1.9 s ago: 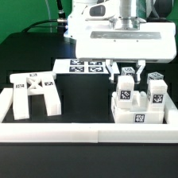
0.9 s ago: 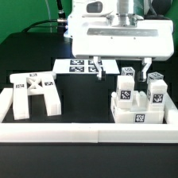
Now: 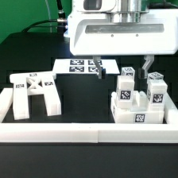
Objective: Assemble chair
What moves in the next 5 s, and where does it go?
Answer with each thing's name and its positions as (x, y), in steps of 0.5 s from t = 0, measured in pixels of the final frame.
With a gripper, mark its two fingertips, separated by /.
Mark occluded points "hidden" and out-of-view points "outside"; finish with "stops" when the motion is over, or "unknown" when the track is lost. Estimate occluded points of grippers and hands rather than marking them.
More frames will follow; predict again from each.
gripper: (106, 78)/(138, 78) (107, 80)/(139, 79) (106, 85)/(138, 84) (115, 86)/(129, 85) (116, 85)/(130, 86) (121, 84)/(133, 89) (124, 84)/(133, 89) (116, 82)/(142, 92) (112, 84)/(144, 89) (110, 88)/(142, 87) (109, 90)/(138, 86)

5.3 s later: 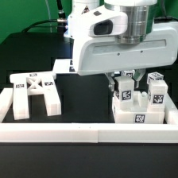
gripper: (116, 89)/(130, 87) (116, 89)/(130, 89) (118, 88)/(131, 91) (121, 87)/(132, 92) (123, 86)/(131, 93) (120, 83)/(135, 94) (113, 84)/(142, 92) (111, 87)/(143, 89) (109, 89)/(141, 88) (118, 89)/(132, 88) (118, 88)/(131, 90)

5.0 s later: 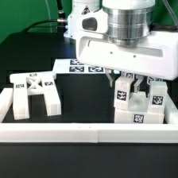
white chair leg: (123, 94) (126, 94) (127, 95) (128, 95) (128, 95) (128, 95) (127, 95) (126, 95) (124, 95) (125, 95) (126, 95)
white chair leg: (157, 98) (160, 97) (161, 97) (161, 97) (161, 97) (161, 97) (161, 97) stops
gripper: (118, 88)/(131, 90) (123, 88)/(133, 93) (125, 87)/(132, 93) (117, 84)/(143, 93) (112, 88)/(144, 91) (111, 90)/(143, 89) (115, 91)/(135, 89) (119, 90)/(133, 90) (119, 89)/(131, 93) (122, 88)/(130, 94) (113, 86)/(138, 96)

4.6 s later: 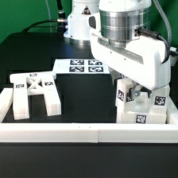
white chair leg: (126, 95) (126, 95) (126, 95) (126, 95) (123, 95) (122, 95) (124, 97) (126, 98) stops
gripper: (120, 88)/(131, 95) (112, 87)/(139, 95) (108, 90)/(140, 92) (107, 92)/(139, 90) (110, 93)/(134, 90) (115, 92)/(129, 92) (118, 93)/(130, 96) (120, 92)/(129, 97) (114, 90)/(139, 98) (110, 92)/(142, 95) (108, 94)/(140, 93)

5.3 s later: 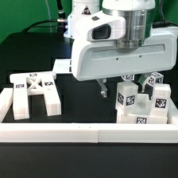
white chair leg: (127, 98) (123, 98) (123, 98) (124, 99) (126, 99) (127, 99) (127, 99) (127, 99) (125, 99) (122, 99) (118, 98)
white chair seat: (141, 112) (138, 113) (139, 114) (141, 114) (142, 114) (142, 114) (142, 114) (142, 114) (141, 114) (137, 114) (135, 114)
white chair leg: (160, 100) (157, 101) (157, 102) (160, 102) (161, 102) (161, 102) (161, 102) (161, 102) (160, 102) (156, 103) (152, 104)
gripper: (108, 96)/(138, 92) (116, 95)/(129, 93) (116, 94)/(130, 95) (120, 93)/(132, 97) (117, 91)/(136, 100) (111, 92)/(142, 98) (109, 95)/(141, 95) (108, 96)/(139, 93) (116, 96)/(131, 94) (115, 95)/(130, 95) (114, 93)/(128, 96)

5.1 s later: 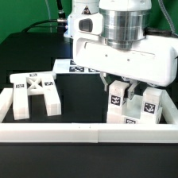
white chair leg: (117, 98) (114, 97) (114, 98) (115, 98) (115, 98) (115, 98) (115, 98) (115, 98) (115, 98) (116, 97) (116, 97)
white chair leg: (151, 105) (147, 104) (148, 103) (149, 103) stops
gripper: (113, 93)/(126, 96) (109, 90)/(122, 95) (106, 84)/(133, 93) (106, 80)/(133, 88) (106, 80)/(133, 89) (106, 80)/(133, 89) (105, 83)/(134, 89) (102, 88)/(131, 94) (100, 97)/(128, 104) (100, 103)/(127, 110) (106, 106)/(121, 109)

